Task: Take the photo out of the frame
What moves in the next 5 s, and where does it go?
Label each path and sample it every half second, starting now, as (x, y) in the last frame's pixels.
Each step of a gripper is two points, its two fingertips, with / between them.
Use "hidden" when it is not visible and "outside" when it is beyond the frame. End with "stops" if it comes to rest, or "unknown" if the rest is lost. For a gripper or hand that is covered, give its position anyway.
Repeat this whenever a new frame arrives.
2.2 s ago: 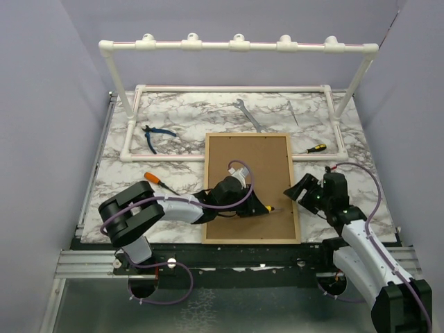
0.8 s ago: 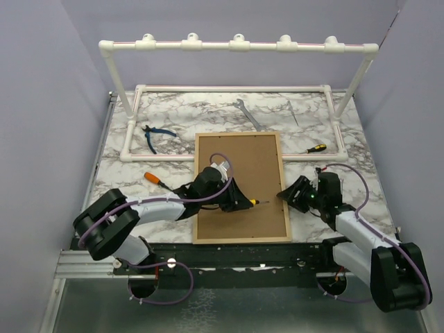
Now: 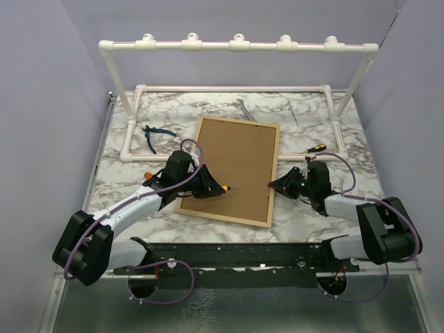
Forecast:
yellow-handled screwdriver: (220, 189) (221, 190) (234, 195) (243, 198) (246, 197) (249, 197) (251, 196) (257, 196) (264, 196) (268, 195) (264, 192)
robot's left gripper: (223, 192)/(225, 191) (223, 194)/(225, 193) (237, 203)/(238, 203) (245, 200)/(247, 199) (248, 199)/(250, 198) (251, 200)/(253, 199) (253, 200)/(255, 199) (259, 202)/(261, 201) (267, 203)/(269, 202) (274, 200)/(277, 199) (279, 200)/(282, 199)

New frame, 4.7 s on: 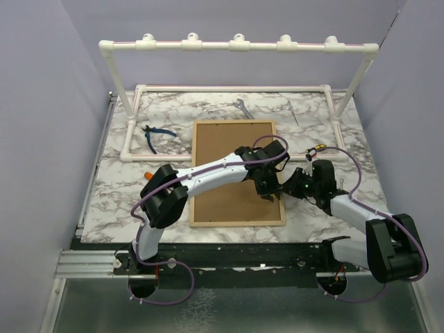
yellow-handled screwdriver: (269, 194) (261, 190) (252, 186) (250, 183) (249, 180) (248, 177) (249, 176) (249, 175) (249, 174) stops
robot's left gripper: (276, 200)/(279, 199) (279, 200)/(282, 199) (266, 195)/(269, 194) (242, 191)/(244, 191) (248, 184)/(251, 184) (250, 181)/(252, 181) (250, 182)/(252, 181) (250, 180)/(252, 179) stops
robot's right gripper: (278, 188)/(280, 189) (277, 189)/(279, 189) (275, 192)/(276, 192) (273, 190)/(275, 191) (274, 179)/(278, 182) (274, 173)/(275, 174) stops

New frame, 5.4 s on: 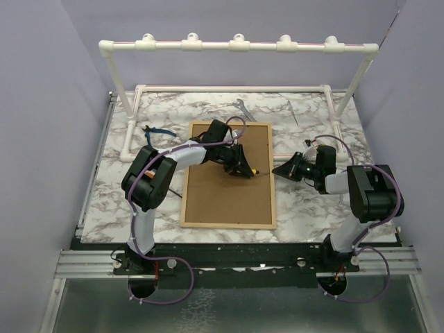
robot's left gripper: (252, 176)/(253, 175) (253, 175)/(255, 174) (260, 167)/(262, 166) (245, 171)/(247, 170) (244, 176)/(246, 175) (246, 175)/(248, 174) (247, 176)/(249, 175) (249, 177)/(251, 176) stops

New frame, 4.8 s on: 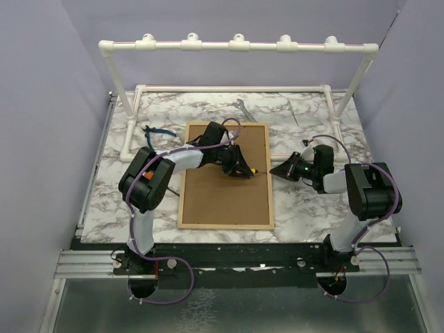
yellow-handled screwdriver: (249, 170) (248, 171) (247, 171) (247, 172) (247, 173) (247, 173) (249, 175) (253, 177) (260, 177) (262, 180) (251, 181)
robot's left gripper: (252, 175)/(254, 174) (247, 178)/(249, 177) (247, 177)/(249, 176) (249, 178)/(251, 177) (248, 178)/(249, 177) (248, 179)/(249, 178) (253, 184)/(255, 183) (261, 183)/(263, 182) (269, 183)/(271, 182) (270, 186)/(272, 185) (246, 194)/(249, 193)
robot's right gripper: (270, 171)/(270, 172) (269, 172)/(269, 173) (269, 172)/(269, 173) (269, 172)/(269, 173) (269, 172)/(269, 173) (268, 172)/(268, 173) (268, 172)/(269, 172) (270, 170)/(270, 170) (270, 168)/(270, 168) (268, 167)/(269, 167) (262, 166)/(269, 167)

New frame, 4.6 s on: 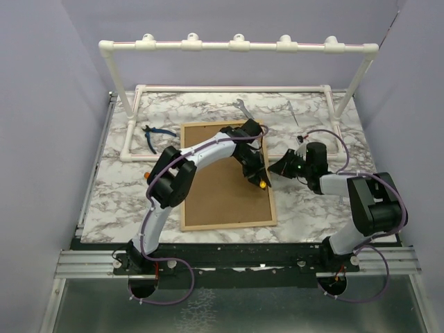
yellow-handled screwdriver: (262, 180) (250, 181) (241, 182) (247, 186) (251, 188) (251, 187) (251, 184) (248, 169) (247, 164) stops
robot's left gripper: (268, 188)/(270, 186) (244, 194)/(247, 194) (243, 192)/(244, 193) (251, 200)/(252, 201) (253, 199)/(254, 200) (254, 198)/(256, 198) (248, 186)/(255, 189) (244, 174)/(251, 173) (247, 164)/(249, 163) stops
robot's right gripper: (268, 168)/(269, 168) (260, 167)/(269, 168) (258, 173)/(262, 171) (259, 174)/(259, 173) (260, 176)/(259, 174) (259, 180)/(258, 179) (257, 179)/(257, 179) (259, 164)/(259, 164) (255, 157)/(254, 157) stops

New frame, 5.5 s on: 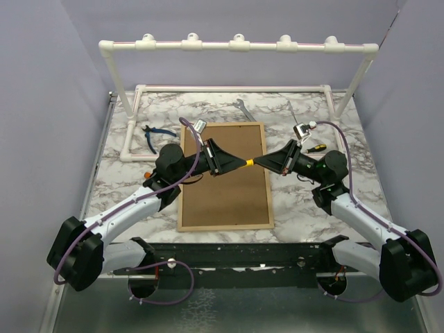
wooden picture frame: (224, 176) (224, 176) (224, 176) (224, 176) (224, 176) (224, 176) (224, 176) (223, 176) (222, 179) (222, 183) (222, 185)
yellow-handled screwdriver: (247, 163) (246, 163) (246, 164) (245, 167) (233, 167) (226, 161) (228, 150) (217, 146) (210, 148) (213, 153) (219, 155)
robot's left gripper: (245, 162)/(246, 162) (246, 163)/(247, 162) (246, 164)/(247, 163) (245, 167)/(246, 166) (234, 168)/(235, 167) (226, 163)/(228, 162) (228, 150)/(230, 149) (215, 144)/(216, 143) (209, 148)/(211, 147) (210, 151)/(212, 150) (226, 153)/(228, 152)
robot's right gripper: (255, 159)/(255, 159) (254, 159)/(254, 160) (254, 159)/(254, 160) (254, 159)/(255, 160) (261, 152)/(273, 154) (272, 149)/(286, 157) (266, 143)/(273, 146) (260, 148)/(266, 150) (260, 154)/(263, 155) (262, 164)/(265, 165) (263, 156)/(270, 157)

